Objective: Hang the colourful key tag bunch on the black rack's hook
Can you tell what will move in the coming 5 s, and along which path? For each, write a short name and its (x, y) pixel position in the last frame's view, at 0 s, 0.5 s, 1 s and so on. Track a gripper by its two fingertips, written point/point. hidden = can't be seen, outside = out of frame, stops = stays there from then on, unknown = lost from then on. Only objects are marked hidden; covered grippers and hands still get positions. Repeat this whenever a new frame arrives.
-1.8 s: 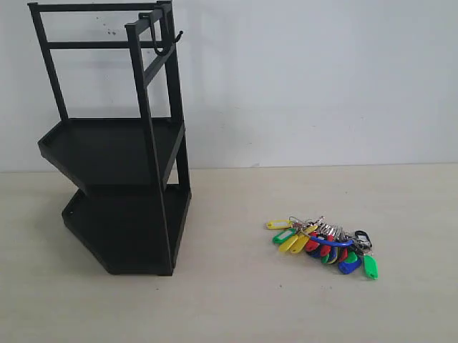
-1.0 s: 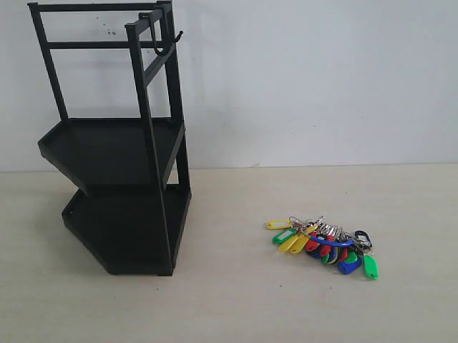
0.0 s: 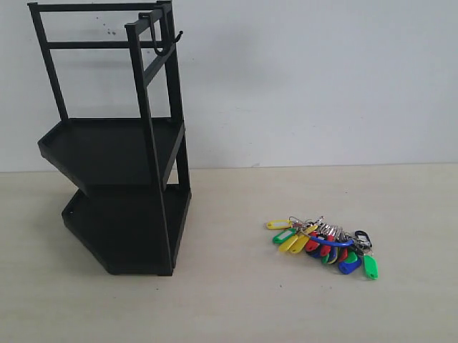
colourful key tag bunch: (324, 245) (324, 245) (324, 245) (324, 245) (324, 245) (324, 245) (325, 245) (325, 244) (328, 243) (326, 191) (315, 180)
robot's right gripper: outside outside (434, 175)/(434, 175) (360, 234)/(360, 233) (321, 248)/(327, 221) (316, 253)/(320, 225) (327, 249)/(333, 223) (317, 243)/(324, 218) (325, 240)/(325, 237) (326, 154)/(328, 153) (350, 42)/(354, 41)

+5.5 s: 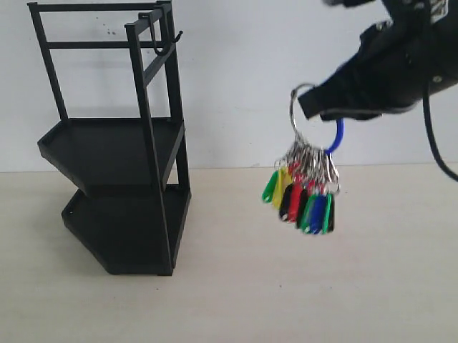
colourful key tag bunch: (304, 168) (298, 119) (305, 139) (278, 149) (251, 159) (241, 153) (233, 129) (201, 117) (191, 114) (180, 111) (173, 117)
robot's right gripper: (321, 109)/(324, 107) (301, 72)/(305, 71) (293, 83)/(297, 83) (277, 76)/(280, 75) (260, 71)/(264, 70) (254, 81)/(257, 81) (241, 83)/(245, 83) (208, 54)/(212, 54) (177, 57)/(181, 57) (169, 60)/(172, 59) (139, 65)/(178, 56)

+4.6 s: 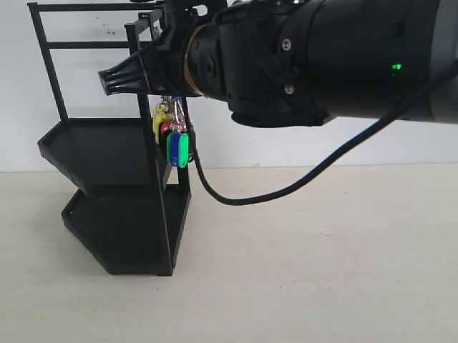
colourful key tag bunch: (173, 113) (173, 118) (172, 122) stops
robot's right gripper: (163, 61)/(166, 60) (140, 66)/(179, 58) (244, 36)/(250, 35) (379, 17)/(379, 17) outside outside outside outside stops

